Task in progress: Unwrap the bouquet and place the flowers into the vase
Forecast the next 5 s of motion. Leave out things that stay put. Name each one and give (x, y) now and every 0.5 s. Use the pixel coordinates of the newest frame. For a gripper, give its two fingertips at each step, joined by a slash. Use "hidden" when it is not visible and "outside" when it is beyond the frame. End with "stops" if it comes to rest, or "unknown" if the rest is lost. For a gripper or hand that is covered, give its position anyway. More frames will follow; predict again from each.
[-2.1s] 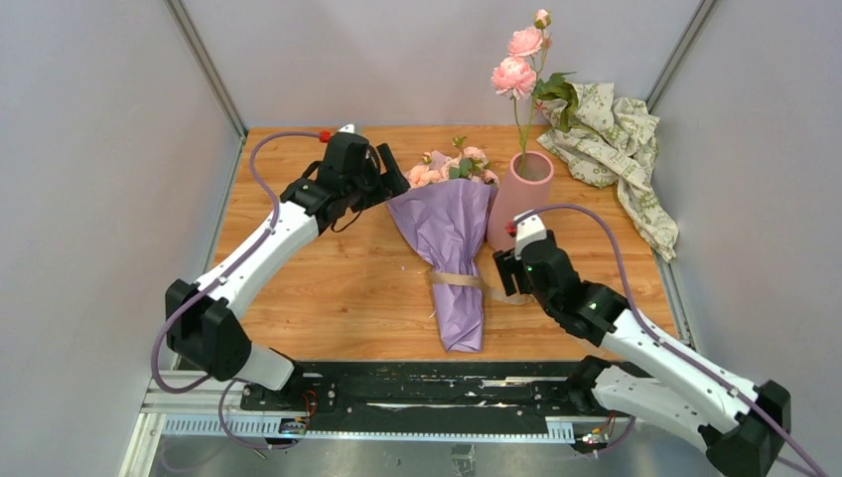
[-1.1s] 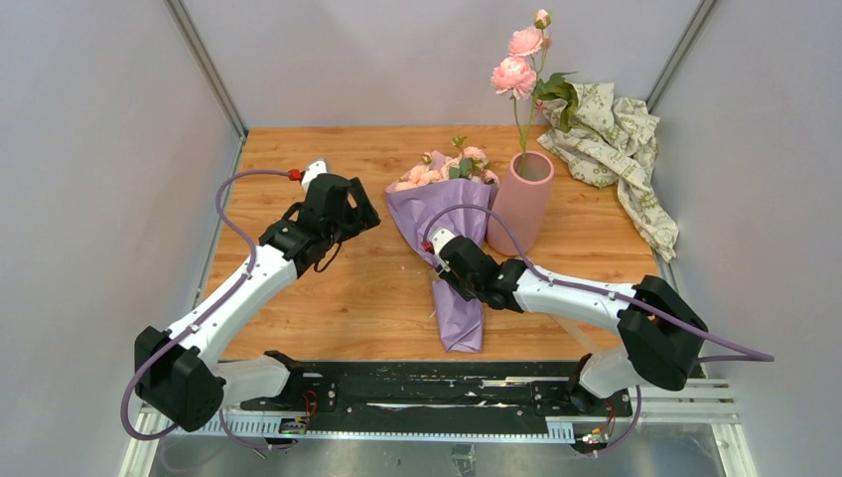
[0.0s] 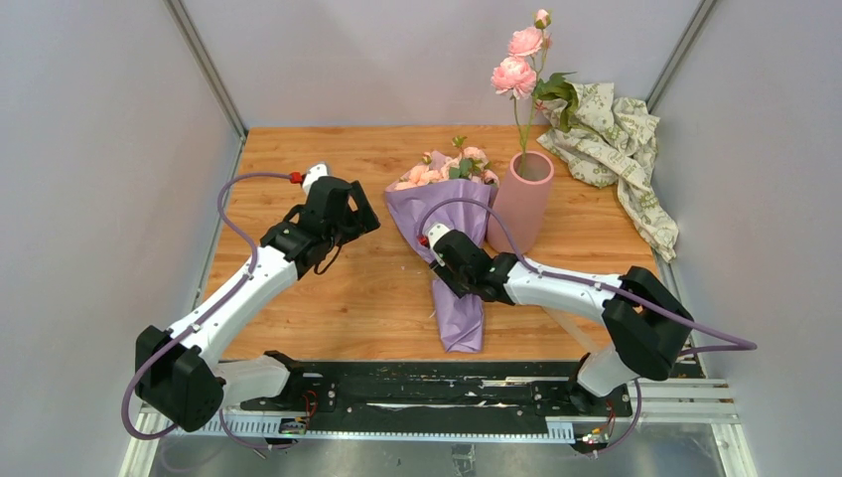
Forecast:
purple and pink wrapping paper: (449, 249) (449, 249) (449, 249) (449, 249) (452, 252) (433, 232) (422, 221) stops
tan ribbon: (507, 293) (513, 286) (551, 291) (550, 303) (550, 303) (548, 298) stops
bunch of peach flowers: (450, 195) (450, 195) (450, 195) (450, 195) (451, 195) (438, 180) (431, 172) stops
peach flower stem: (459, 188) (459, 188) (459, 188) (459, 188) (459, 188) (446, 176) (439, 168) stops
robot's left gripper: (342, 231)/(375, 215) (341, 232)/(375, 217) (364, 229)/(399, 219) (383, 252)/(417, 246) (399, 243)/(432, 239) (382, 237)/(413, 229) (364, 216)/(396, 207) (378, 242)/(414, 240) (396, 270)/(430, 276) (397, 269)/(430, 275) (408, 277)/(440, 285)
robot's right gripper: (455, 280)/(464, 271) (466, 258)/(466, 258) (576, 226)/(579, 227) (498, 271)/(522, 266) (466, 277)/(479, 274) (447, 257)/(454, 255) (431, 237)/(443, 233) (430, 237)/(445, 231) (490, 225)/(499, 222) (501, 230)/(510, 229) (507, 233)/(515, 232)

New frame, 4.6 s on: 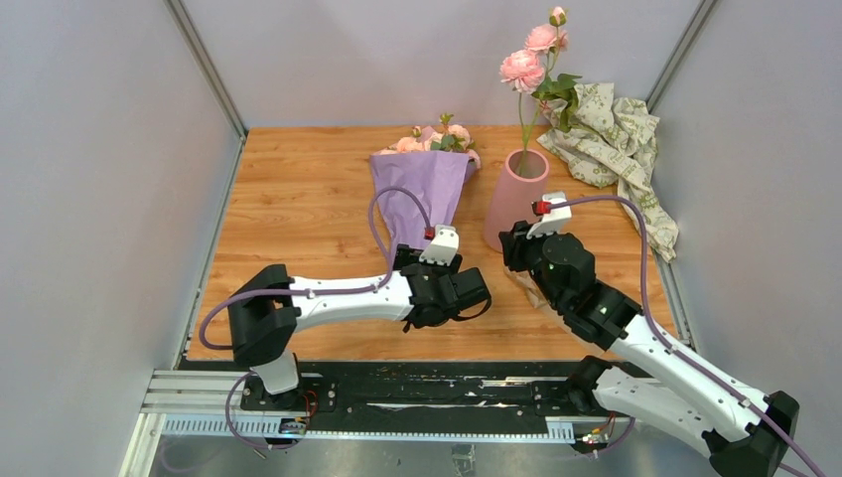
purple and pink wrapping paper: (420, 216) (420, 216) (419, 216) (408, 221) (390, 225) (373, 229) (370, 216) (368, 209) (367, 208) (363, 209) (370, 211)
robot's left gripper: (398, 267)/(432, 272) (408, 278)/(440, 286) (412, 279)/(412, 279) (367, 283)/(367, 283) (334, 297)/(340, 295) (323, 279)/(362, 267) (319, 270)/(353, 258) (329, 252)/(361, 240) (354, 236)/(369, 232) (378, 234)/(378, 234) (428, 255)/(428, 255)
robot's right gripper: (501, 232)/(510, 230) (508, 233)/(516, 231) (504, 238)/(512, 236) (463, 250)/(470, 247) (410, 243)/(415, 241) (413, 239)/(422, 235) (409, 245)/(414, 243) (405, 224)/(410, 223) (416, 216)/(421, 214) (428, 207)/(433, 206) (456, 212)/(461, 210)

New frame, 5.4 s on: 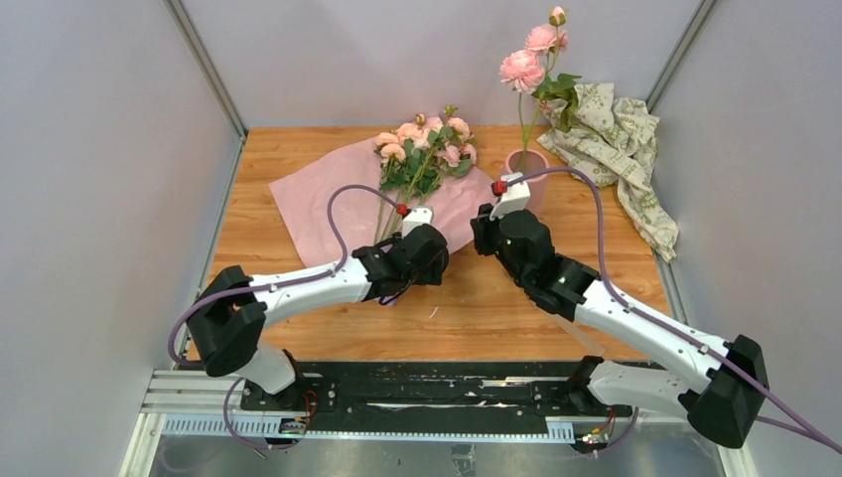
pink vase: (517, 200) (517, 200) (517, 200) (517, 200) (517, 200) (517, 200) (519, 199) (522, 194) (526, 190) (530, 184) (531, 183)
tall pink peony stem: (537, 80) (537, 80) (537, 80) (537, 80) (537, 80) (537, 80) (538, 79) (541, 75) (545, 71) (549, 66) (550, 65)
robot's left gripper: (416, 267)/(439, 269) (417, 257)/(434, 257) (490, 265)/(490, 265) (503, 281)/(503, 281) (492, 269)/(492, 269) (495, 267)/(495, 267) (500, 260)/(500, 260) (506, 254)/(506, 254) (512, 247)/(512, 247) (516, 240)/(516, 240) (497, 246)/(497, 246)
robot's right gripper: (472, 220)/(479, 218) (496, 235)/(500, 235) (536, 230)/(537, 230) (550, 237)/(551, 237) (552, 239)/(552, 239) (549, 240)/(549, 240) (548, 239)/(548, 239) (548, 239)/(548, 239) (550, 238)/(550, 238) (548, 239)/(548, 239) (538, 238)/(538, 238)

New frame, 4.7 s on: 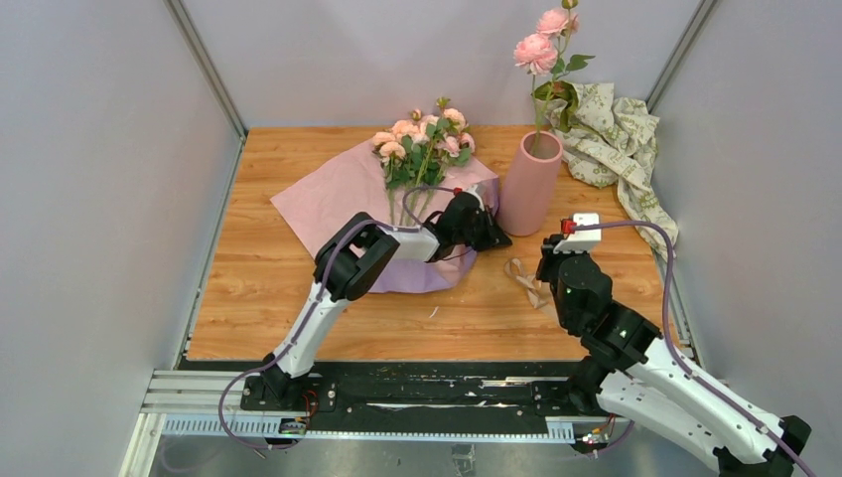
purple and pink wrapping paper: (384, 213) (393, 217) (395, 217) (392, 216) (384, 213) (371, 212) (362, 207) (357, 205) (354, 205) (355, 213) (360, 215)
bunch of peach flowers: (420, 159) (420, 159) (420, 159) (420, 159) (417, 158) (411, 157) (406, 155) (402, 153) (398, 154) (397, 161) (397, 162)
peach flower stem: (428, 153) (428, 153) (428, 153) (428, 153) (425, 153) (419, 152) (415, 149) (411, 147) (407, 148) (405, 155) (405, 156)
robot's left gripper: (511, 242)/(511, 242) (505, 243)/(505, 243) (406, 219)/(413, 217) (371, 239)/(377, 237) (363, 235)/(368, 232) (359, 242)/(363, 238) (336, 254)/(340, 249) (318, 257)/(323, 252) (316, 255)/(321, 250) (318, 246)/(323, 241) (333, 226)/(337, 223)
robot's right gripper: (546, 238)/(546, 238) (522, 240)/(530, 239) (474, 236)/(508, 233) (477, 241)/(478, 241) (453, 231)/(453, 231) (432, 218)/(432, 218) (419, 212)/(419, 212) (405, 203)/(405, 203) (416, 216)/(417, 216) (415, 252)/(428, 249) (423, 250)/(430, 248)

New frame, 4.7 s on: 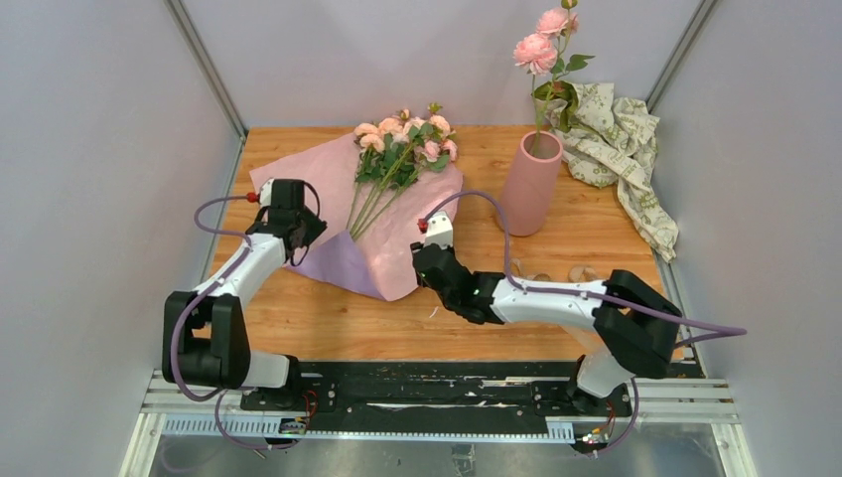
purple and pink wrapping paper: (357, 213) (363, 216) (368, 219) (368, 223) (367, 227) (367, 229) (367, 229) (367, 229) (367, 230) (370, 237) (372, 242)
robot's left gripper: (317, 232)/(322, 227) (339, 240)/(344, 237) (346, 265)/(352, 262) (350, 294)/(356, 291) (347, 303)/(354, 300) (350, 304)/(357, 301) (359, 297)/(366, 294) (370, 292)/(377, 290) (371, 292)/(378, 289) (394, 299)/(400, 297) (402, 304)/(409, 302)
robot's right gripper: (418, 259)/(432, 255) (429, 243)/(436, 242) (436, 245)/(461, 244) (448, 268)/(472, 267) (449, 256)/(462, 256) (464, 233)/(464, 233) (479, 240)/(506, 246) (488, 250)/(514, 257) (491, 243)/(491, 243) (500, 241)/(500, 241) (501, 242)/(501, 242)

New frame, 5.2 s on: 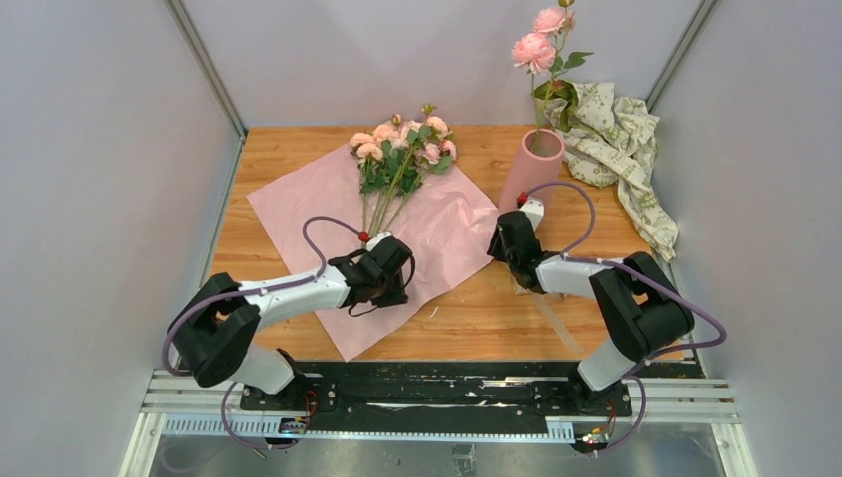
peach flower stem: (404, 162) (404, 162) (404, 162) (404, 162) (404, 162) (403, 161) (399, 156) (398, 147) (397, 141) (396, 138) (395, 129)
robot's left gripper: (400, 300)/(406, 299) (372, 226)/(405, 220) (361, 207)/(387, 206) (370, 211)/(386, 213) (376, 217)/(384, 218) (380, 220)/(380, 220) (376, 203)/(376, 203) (383, 196)/(383, 196) (376, 189)/(376, 189) (373, 193)/(373, 193) (369, 187)/(369, 187)
robot's right gripper: (491, 241)/(504, 244) (467, 249)/(494, 249) (462, 235)/(473, 234) (459, 239)/(468, 238) (459, 240)/(468, 239) (459, 240)/(468, 239) (456, 243)/(464, 241) (422, 208)/(444, 205) (391, 178)/(414, 178) (389, 179)/(409, 177) (369, 173)/(386, 173)

